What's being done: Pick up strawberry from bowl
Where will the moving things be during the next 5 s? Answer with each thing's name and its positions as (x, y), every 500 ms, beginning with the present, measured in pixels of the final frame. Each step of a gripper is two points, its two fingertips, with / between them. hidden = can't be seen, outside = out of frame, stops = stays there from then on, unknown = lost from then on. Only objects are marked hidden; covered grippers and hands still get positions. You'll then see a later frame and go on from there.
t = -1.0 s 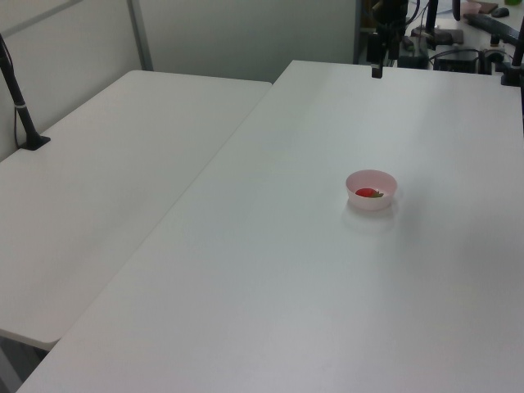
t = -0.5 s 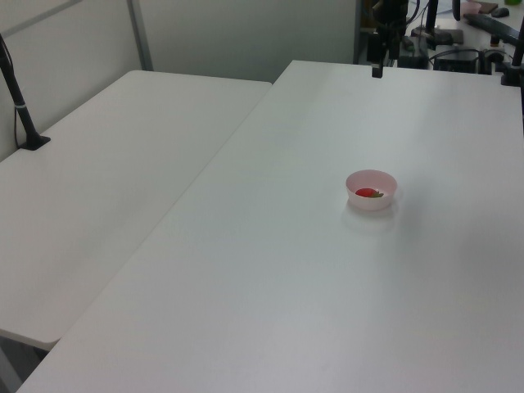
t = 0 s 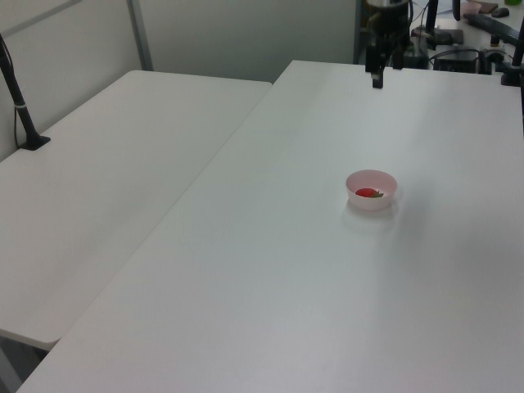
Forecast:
red strawberry: (368, 195) (368, 195) (368, 195) (368, 195) (370, 195) (372, 187) (371, 168) (379, 136) (385, 135) stops
gripper: (398, 72)/(379, 89) (394, 134)/(372, 150) (385, 172)/(361, 182) (382, 187)/(358, 194) (382, 194)/(358, 202) (374, 194)/(361, 198) (373, 172)/(360, 177) (380, 137)/(368, 142) (384, 116)/(366, 124) (379, 85)/(359, 98) (393, 62)/(379, 78)

